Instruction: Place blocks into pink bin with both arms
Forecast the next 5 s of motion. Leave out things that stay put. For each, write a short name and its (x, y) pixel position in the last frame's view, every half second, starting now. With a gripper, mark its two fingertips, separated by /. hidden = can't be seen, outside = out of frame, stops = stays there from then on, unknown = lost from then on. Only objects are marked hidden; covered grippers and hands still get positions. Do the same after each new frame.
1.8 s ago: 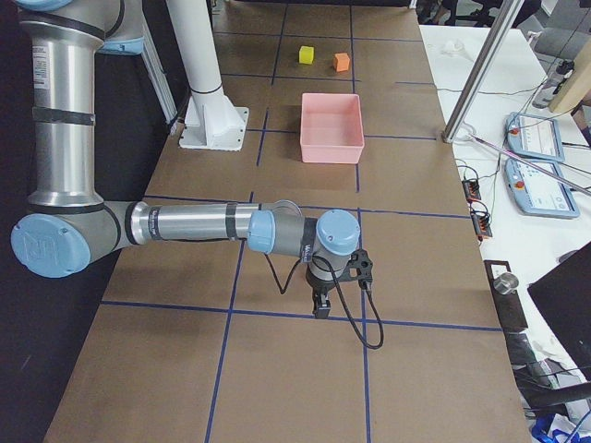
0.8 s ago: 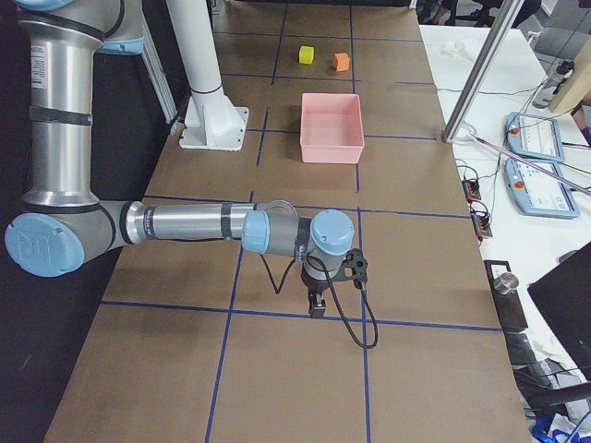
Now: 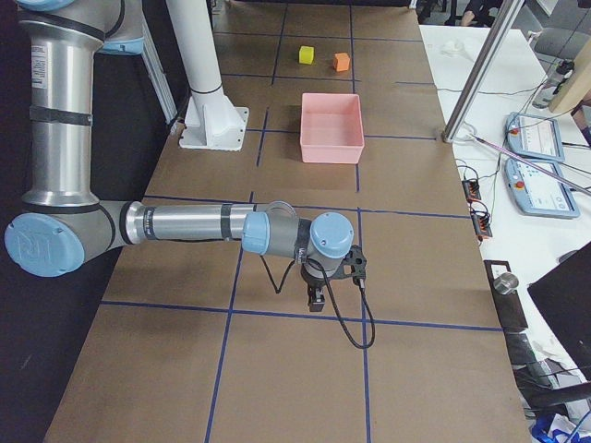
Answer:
red cube: hidden hidden (319, 268) (319, 268) (319, 268) (321, 256) (327, 213) (334, 169) (337, 134) (333, 122) (331, 117)
robot's left gripper: outside outside outside outside outside outside (331, 7)/(328, 11) (327, 30)/(322, 36) (321, 38)/(319, 46) (315, 42)/(313, 50) (311, 47)/(309, 55)
robot's right gripper: (309, 270)/(312, 302) (313, 254)/(322, 283) (314, 249)/(331, 271) (311, 250)/(329, 269) (311, 254)/(329, 273) (314, 258)/(327, 273) (319, 230)/(330, 244) (333, 171)/(338, 187) (333, 120)/(335, 134) (332, 104)/(332, 116) (327, 107)/(327, 122)

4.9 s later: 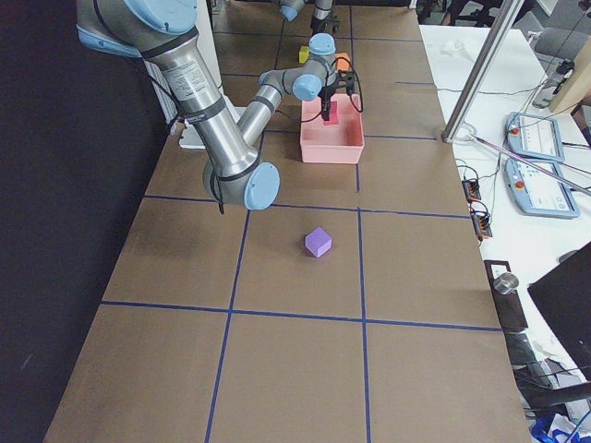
red cube: (331, 113) (333, 127) (335, 136) hidden hidden hidden hidden (335, 136) (335, 136) (335, 136) hidden
purple cube: (318, 242) (318, 242) (318, 242) (318, 242) (318, 242) (318, 242) (318, 242) (317, 242) (316, 242) (315, 243) (332, 208)
yellow cube: (306, 55) (306, 55) (309, 57) (321, 64) (332, 70) (339, 81) (338, 103) (337, 118) stops
robot's left gripper: (312, 46)/(310, 54) (309, 49)/(307, 58) (307, 53)/(306, 59) (314, 52)/(313, 56) (334, 58)/(336, 61) (338, 84)/(340, 87) (331, 97)/(332, 102) (331, 95)/(333, 102) (332, 94)/(334, 100) (337, 89)/(340, 95) (361, 68)/(365, 71)
robot's right gripper: (328, 107)/(327, 120) (330, 105)/(329, 123) (346, 125)/(344, 145) (349, 152)/(350, 172) (341, 186)/(346, 206) (331, 205)/(342, 225) (325, 217)/(340, 234) (319, 222)/(335, 240) (317, 233)/(333, 251) (314, 232)/(325, 246) (327, 220)/(335, 233)

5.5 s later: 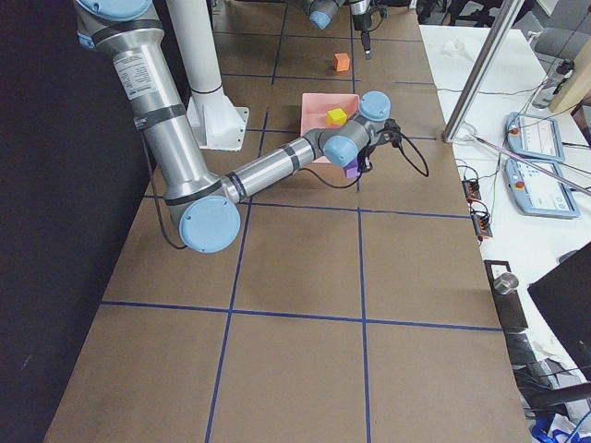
purple cube: (353, 167) (341, 138) (330, 125) (322, 145) stops
orange cube: (341, 62) hidden hidden (341, 62) hidden hidden hidden hidden hidden (355, 70) hidden
robot's left gripper: (368, 53)/(368, 58) (362, 48)/(361, 56) (362, 41)/(359, 50) (353, 45)/(352, 52) (337, 50)/(341, 57) (333, 56)/(338, 63) (337, 60)/(341, 67) (338, 63)/(342, 68) (347, 64)/(349, 67) (345, 76)/(349, 78) (325, 96)/(328, 98)
robot's right gripper: (355, 154)/(360, 168) (350, 112)/(351, 125) (335, 109)/(335, 122) (332, 107)/(332, 127) (342, 107)/(342, 128) (343, 110)/(342, 131) (342, 112)/(342, 133) (342, 112)/(341, 133) (340, 118)/(340, 139) (342, 137)/(340, 159) (343, 143)/(341, 165)

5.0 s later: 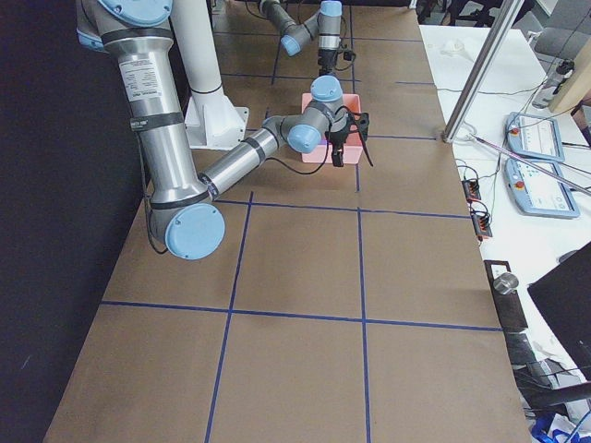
robot's left gripper: (323, 97)/(327, 99) (319, 97)/(323, 100) (340, 73)/(345, 75) (349, 49)/(349, 54) (348, 24)/(344, 32) (345, 2)/(340, 11) outside/(337, 0) outside stops
robot's right gripper: (343, 143)/(341, 165) (345, 145)/(342, 167) (346, 165)/(344, 187) (340, 205)/(341, 229) (331, 249)/(333, 277) (324, 276)/(326, 308) (320, 290)/(321, 323) (313, 298)/(314, 331) (307, 294)/(308, 327) (306, 278)/(307, 311) (305, 279)/(307, 312)

